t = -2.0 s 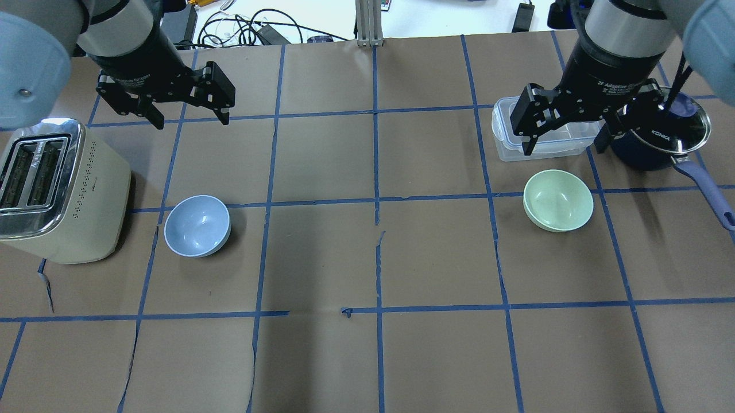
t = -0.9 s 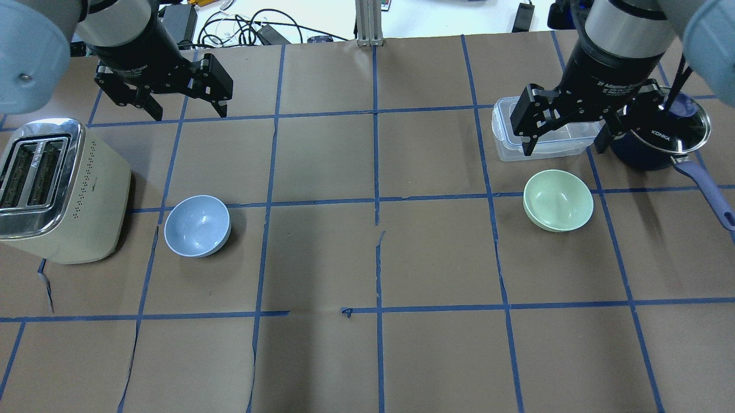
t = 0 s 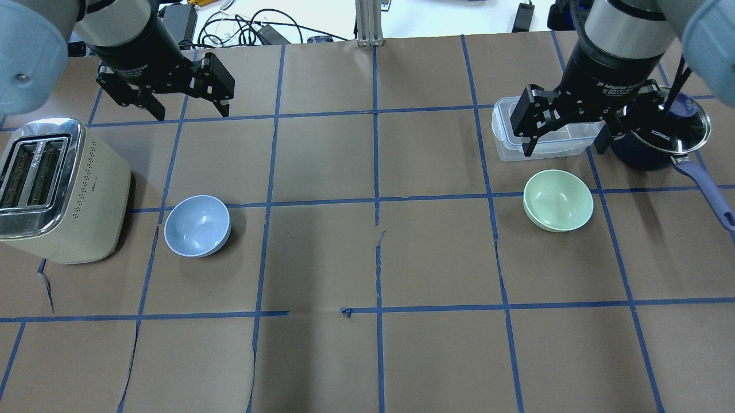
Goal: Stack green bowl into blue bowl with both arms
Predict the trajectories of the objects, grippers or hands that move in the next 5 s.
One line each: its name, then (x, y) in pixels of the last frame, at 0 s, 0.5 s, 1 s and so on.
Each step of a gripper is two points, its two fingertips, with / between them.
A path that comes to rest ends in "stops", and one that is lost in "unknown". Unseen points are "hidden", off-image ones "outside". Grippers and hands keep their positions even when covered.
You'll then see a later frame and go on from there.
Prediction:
blue bowl: (197, 226) (197, 226) (197, 226) (197, 226) (197, 226) (197, 226) (196, 229) (209, 223) (262, 201) (334, 186) (351, 180)
robot's left gripper: (162, 117)/(222, 114) (162, 118)/(222, 115) (162, 119)/(222, 116) (145, 132)/(203, 130) (115, 198)/(161, 197) (135, 228)/(177, 226) (154, 236)/(182, 235) (171, 235)/(173, 235) (235, 208)/(237, 208) (323, 193)/(325, 192) (357, 176)/(359, 175)
robot's right gripper: (528, 151)/(594, 150) (528, 151)/(594, 149) (527, 146)/(593, 144) (527, 146)/(593, 144) (527, 149)/(592, 148) (523, 153)/(586, 152) (518, 156)/(576, 156) (506, 173)/(555, 174) (508, 194)/(552, 196) (509, 204)/(551, 207) (530, 208)/(540, 209)

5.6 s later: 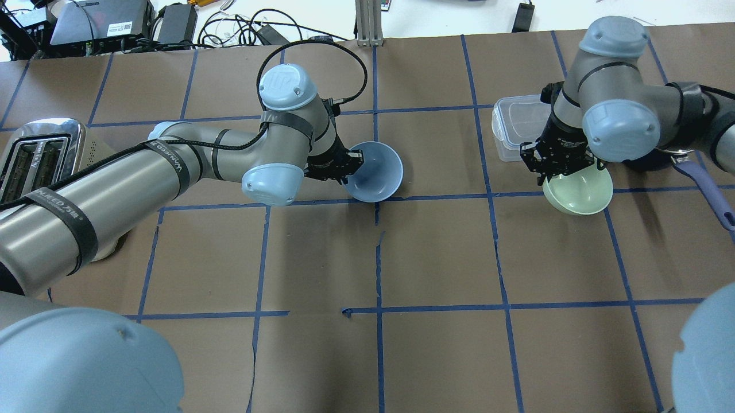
green bowl: (578, 185) (568, 162) (546, 145) (489, 145) (431, 144) (397, 149) (382, 160) (377, 170) stops
robot's left gripper: (346, 179)/(348, 179) (353, 180)/(355, 180) (334, 173)/(357, 167) (255, 145)/(297, 141) (191, 125)/(248, 124) (175, 123)/(234, 121) (174, 131)/(233, 128) stops
robot's right gripper: (541, 183)/(543, 183) (536, 151)/(538, 151) (514, 141)/(516, 141) (464, 136)/(467, 137) (395, 137)/(398, 138) (364, 143)/(366, 144) (350, 155)/(352, 155) (346, 163)/(348, 164) (341, 151)/(363, 156) (355, 120)/(399, 130) (399, 97)/(447, 108)

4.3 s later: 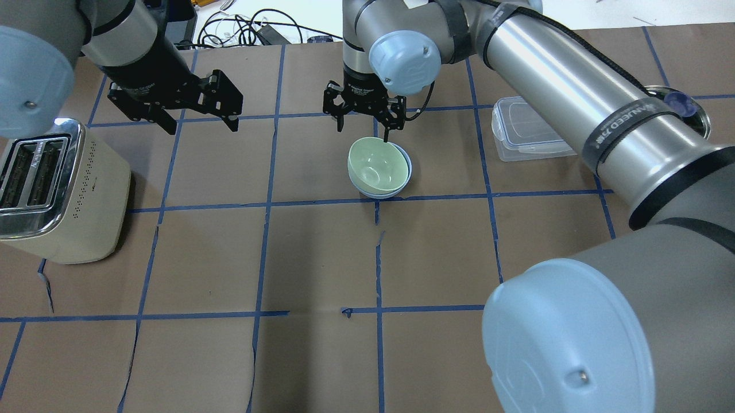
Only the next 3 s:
robot's left gripper: (174, 132)/(232, 128) (173, 131)/(231, 128) (168, 129)/(226, 125) (156, 129)/(215, 122) stops
robot's right gripper: (346, 129)/(385, 139) (382, 104)/(427, 115) (440, 81)/(493, 91) (478, 75)/(538, 78) (491, 83)/(554, 83) (506, 99)/(572, 97) (513, 120)/(581, 121)

